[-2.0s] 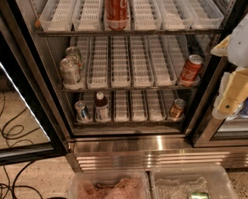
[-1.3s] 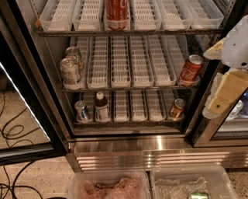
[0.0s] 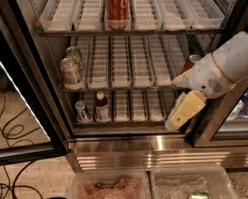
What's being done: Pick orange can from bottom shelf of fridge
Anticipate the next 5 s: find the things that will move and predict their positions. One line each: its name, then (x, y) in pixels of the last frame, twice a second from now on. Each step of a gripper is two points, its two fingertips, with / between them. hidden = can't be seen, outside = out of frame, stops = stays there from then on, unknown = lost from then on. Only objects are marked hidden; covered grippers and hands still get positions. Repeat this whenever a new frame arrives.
robot gripper: (168, 128)/(173, 82) (156, 141)/(169, 103) (154, 143)/(169, 106) (148, 145)/(160, 113) (142, 148)/(151, 123) (138, 152)/(146, 130) (135, 157)/(146, 134) (125, 161)/(143, 141) (122, 160)/(143, 142) (120, 161)/(144, 144) (114, 167)/(142, 152)

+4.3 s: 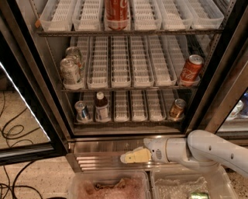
robot gripper: (122, 159)/(144, 141) (116, 165)/(142, 149) (109, 171)/(141, 158) (105, 176)/(139, 165) (104, 178)/(139, 169) (103, 170)/(139, 164) (102, 161)/(138, 159) (102, 160)/(139, 159) (81, 164)/(120, 159) (60, 167)/(102, 160) (64, 162)/(106, 158)

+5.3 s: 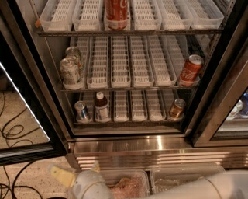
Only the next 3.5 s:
robot gripper: (50, 168)/(96, 162) (34, 176)/(85, 166) (26, 177)/(78, 166) (21, 174)/(74, 164) (17, 171)/(72, 162) (15, 168)/(69, 160) (12, 164)/(67, 157) (12, 156)/(66, 152)

